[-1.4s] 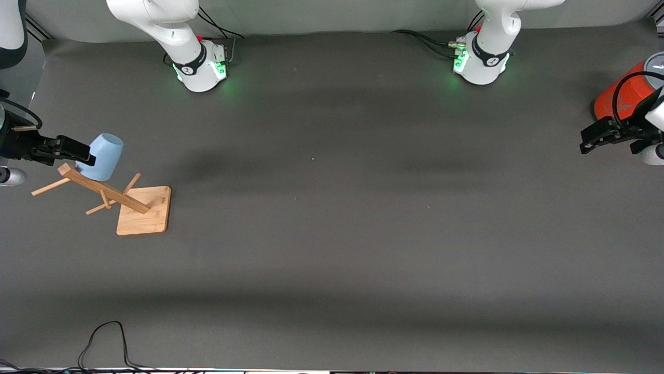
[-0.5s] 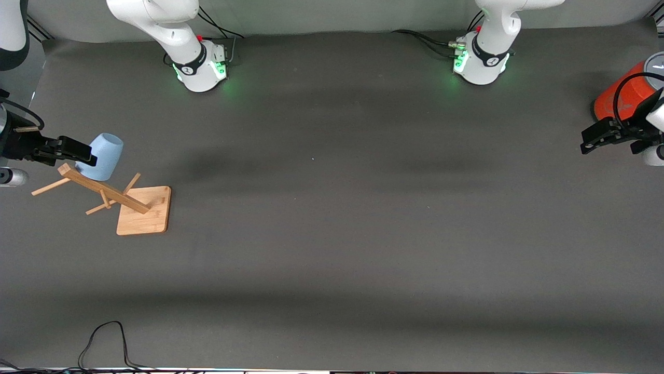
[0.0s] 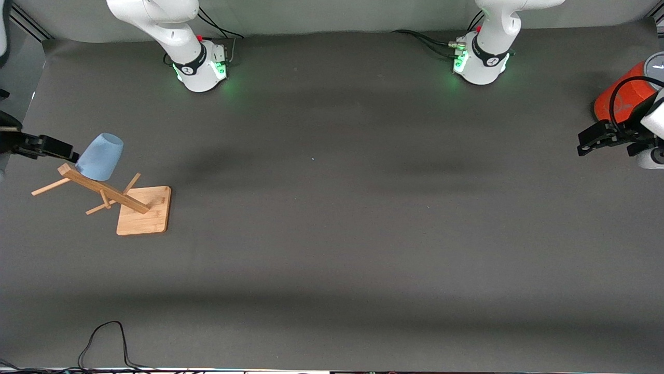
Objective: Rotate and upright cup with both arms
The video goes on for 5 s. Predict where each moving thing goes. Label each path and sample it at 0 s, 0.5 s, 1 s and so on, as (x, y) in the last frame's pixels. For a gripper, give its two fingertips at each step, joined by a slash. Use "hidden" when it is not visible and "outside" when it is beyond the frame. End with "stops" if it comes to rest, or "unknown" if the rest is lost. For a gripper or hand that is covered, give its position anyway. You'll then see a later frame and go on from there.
light blue cup: (101, 156) (101, 156) (101, 156) (101, 156) (101, 156) (101, 156) (102, 154) (120, 127) (192, 134) (269, 143) (332, 151)
robot's left gripper: (581, 152)/(628, 152) (581, 153)/(628, 153) (580, 155)/(626, 155) (582, 155)/(628, 155) (582, 156)/(627, 155) (580, 158)/(626, 158) (583, 161)/(629, 161) (592, 165)/(635, 165) (600, 164)/(644, 164) (598, 166)/(642, 166) (597, 168)/(640, 168)
robot's right gripper: (38, 155)/(75, 158) (32, 126)/(65, 136) (47, 120)/(68, 144) (74, 142)/(90, 166) (89, 150)/(104, 172) (92, 152)/(104, 171) (92, 150)/(105, 169) (108, 124)/(120, 144) (176, 103)/(185, 126) (263, 125)/(266, 151) (327, 139)/(326, 163)

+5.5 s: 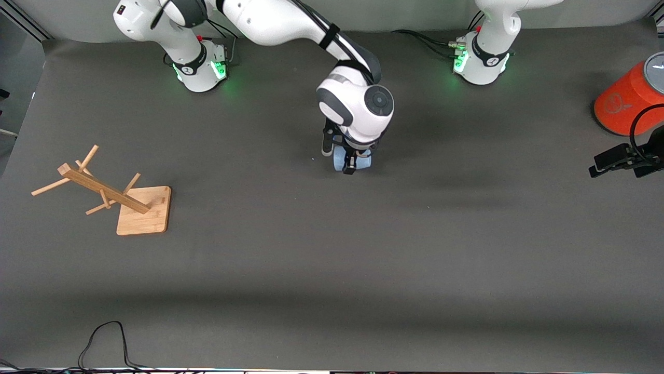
light blue cup: (352, 158) (354, 166) (354, 167) (354, 168) (354, 168) (354, 168) (354, 168) (354, 168) (354, 168) (356, 169) (351, 172)
robot's left gripper: (593, 173)/(635, 173) (601, 176)/(642, 175) (595, 179)/(636, 176) (576, 173)/(614, 172) (519, 167)/(557, 167) (440, 162)/(478, 157) (365, 146)/(400, 140) (330, 151)/(356, 143) (339, 167)/(361, 159) (348, 166)/(354, 164) (352, 165)/(353, 164)
robot's right gripper: (347, 148)/(345, 169) (349, 157)/(346, 177) (349, 157)/(346, 182) (348, 153)/(346, 178) (307, 135)/(310, 167) (214, 139)/(230, 173) (99, 143)/(128, 168) (68, 156)/(104, 165) (52, 170)/(91, 170) (44, 167)/(84, 167) (46, 167)/(86, 167)

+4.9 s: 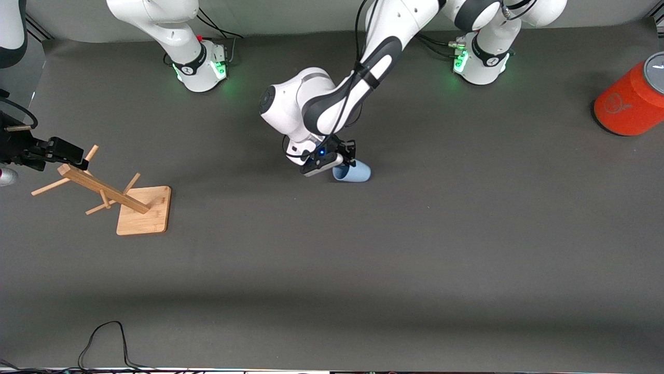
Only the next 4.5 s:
robot's left gripper: (352, 165)/(354, 164) (353, 172)/(355, 172) (366, 169)/(368, 168) (370, 166)/(371, 165) (364, 168)/(367, 167) (353, 168)/(375, 161) (371, 171)/(402, 165) (464, 190)/(502, 188) (545, 176)/(587, 175) (550, 160)/(595, 161)

